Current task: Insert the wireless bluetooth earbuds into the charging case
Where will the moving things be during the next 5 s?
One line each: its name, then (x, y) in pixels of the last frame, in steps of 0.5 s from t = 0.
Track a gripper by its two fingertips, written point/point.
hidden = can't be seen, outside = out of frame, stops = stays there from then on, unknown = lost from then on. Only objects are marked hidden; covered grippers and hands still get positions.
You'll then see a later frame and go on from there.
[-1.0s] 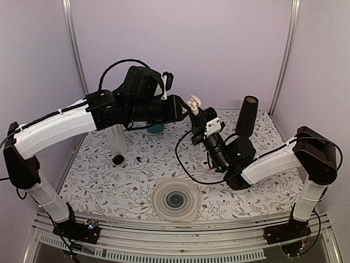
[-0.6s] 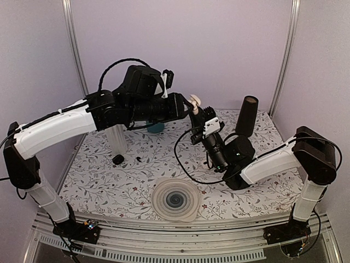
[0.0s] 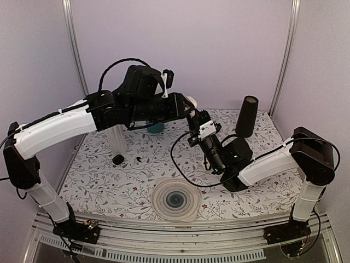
white earbud charging case: (191, 106) (191, 107) (187, 110) (183, 119) (182, 121) (179, 125) (179, 121) (178, 119) (178, 123) (179, 140) (174, 157)
robot's left gripper: (183, 110)/(193, 108) (183, 111)/(192, 109) (172, 108)/(184, 106) (152, 95)/(163, 93) (171, 106)/(180, 108) (170, 106)/(180, 109) (174, 112)/(183, 116) (167, 106)/(177, 112) (154, 116)/(167, 120) (144, 124)/(157, 126) (142, 121)/(154, 123)
robot's right gripper: (186, 112)/(192, 109) (186, 113)/(192, 110) (184, 111)/(189, 108) (182, 127)/(185, 122) (182, 129)/(184, 125) (181, 132)/(182, 128) (180, 129)/(181, 125) (178, 124)/(179, 121) (180, 125)/(182, 124) (177, 140)/(180, 141) (173, 156)/(176, 156)

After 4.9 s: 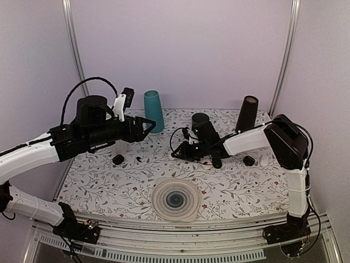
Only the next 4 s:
robot's left gripper: (142, 122)/(155, 124) (141, 121)/(154, 122) (140, 119)/(152, 120) (135, 119)/(151, 119) (127, 119)/(146, 119) (121, 128)/(140, 129) (94, 140)/(113, 137) (76, 137)/(95, 133) (77, 141)/(96, 141)
robot's right gripper: (174, 155)/(177, 155) (173, 159)/(179, 161) (171, 155)/(184, 159) (180, 133)/(197, 135) (207, 113)/(226, 114) (237, 124)/(257, 123) (273, 143)/(292, 146) (266, 144)/(285, 144) (269, 136)/(288, 137)

